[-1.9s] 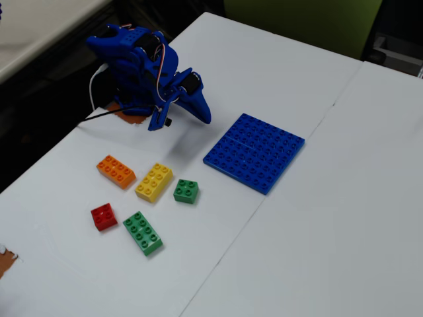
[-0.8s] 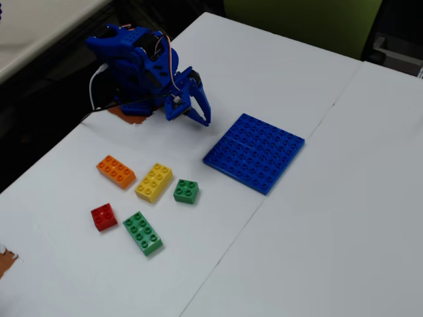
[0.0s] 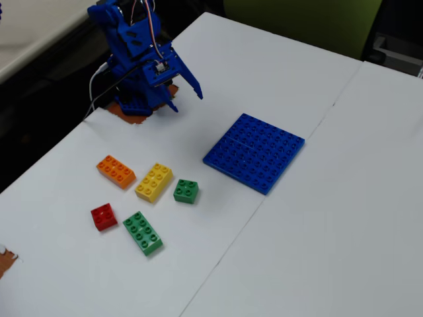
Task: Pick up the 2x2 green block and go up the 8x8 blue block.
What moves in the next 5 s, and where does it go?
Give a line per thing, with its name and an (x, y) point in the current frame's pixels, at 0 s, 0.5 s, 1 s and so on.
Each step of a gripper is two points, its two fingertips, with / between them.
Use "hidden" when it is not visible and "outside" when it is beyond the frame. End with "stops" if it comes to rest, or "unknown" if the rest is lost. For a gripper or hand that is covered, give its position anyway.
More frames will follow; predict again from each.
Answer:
green 2x2 block: (186, 191) (186, 191) (186, 191) (186, 191) (184, 191) (182, 191) (183, 193) (183, 193) (181, 194) (178, 190) (172, 169)
blue robot gripper: (177, 112)/(202, 98) (160, 142)/(188, 132) (164, 176)/(192, 172) (170, 190)/(198, 188) (171, 192)/(195, 190) (169, 186)/(188, 184) (167, 171)/(179, 170) (167, 183)/(194, 179) (169, 190)/(192, 187) (169, 192)/(189, 188) (162, 172)/(180, 165)

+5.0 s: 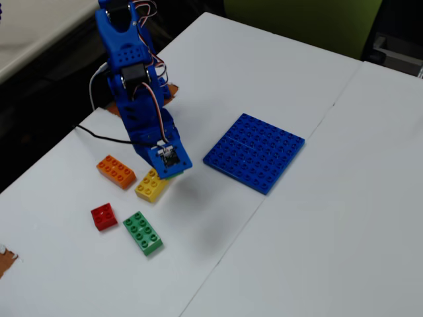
green 2x2 block: (171, 168) (187, 103) (211, 32) (258, 76) (263, 94) (260, 98) stops
blue robot gripper: (162, 171)/(179, 163) (180, 109)/(195, 96) (202, 40)/(217, 20) (250, 84)/(265, 66) (258, 102)/(271, 85) (255, 106)/(268, 90) stops

